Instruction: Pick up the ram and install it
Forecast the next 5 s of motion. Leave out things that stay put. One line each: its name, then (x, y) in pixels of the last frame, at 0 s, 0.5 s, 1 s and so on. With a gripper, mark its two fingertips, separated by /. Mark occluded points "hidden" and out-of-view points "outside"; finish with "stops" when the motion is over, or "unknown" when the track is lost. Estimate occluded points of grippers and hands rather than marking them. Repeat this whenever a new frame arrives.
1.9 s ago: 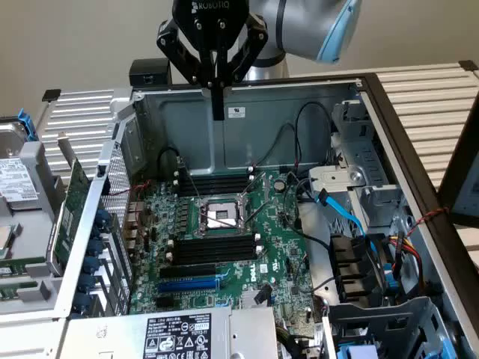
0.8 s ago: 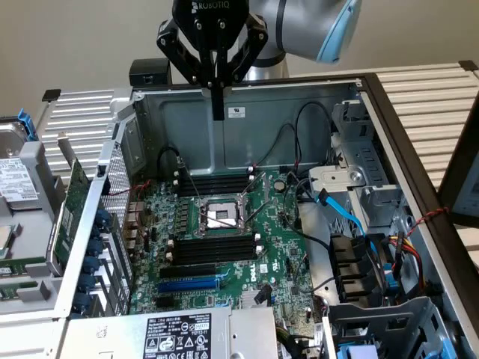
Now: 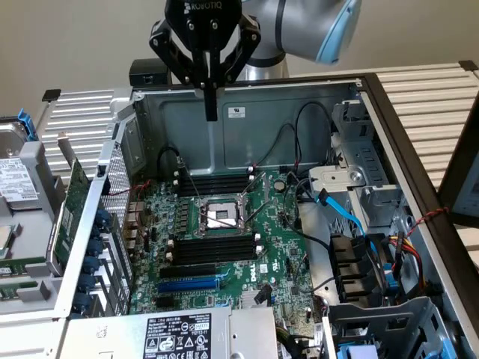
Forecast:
black two-finger gripper: (209, 121)/(215, 121) (191, 123)/(197, 123) (174, 125)/(180, 124) (156, 126)/(162, 126) (139, 128)/(145, 128) (120, 131)/(126, 130) (102, 134)/(108, 133) (83, 137)/(89, 136) (65, 140)/(71, 139) (46, 143)/(53, 142) (28, 146)/(34, 145)

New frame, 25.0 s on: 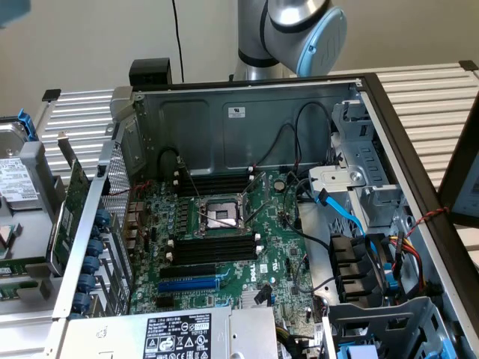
green RAM stick: (13, 290) (13, 290) (13, 290) (13, 290) (13, 290) (13, 290) (13, 289) (13, 285) (12, 279) (11, 270) (8, 258)
black two-finger gripper: (5, 248)/(0, 275) (9, 256)/(1, 285) (13, 265)/(2, 291) (16, 271)/(5, 296) (17, 275)/(7, 299) (17, 279)/(9, 299) (16, 287)/(12, 298) (12, 287)/(11, 291) (10, 283)/(9, 287) outside outside

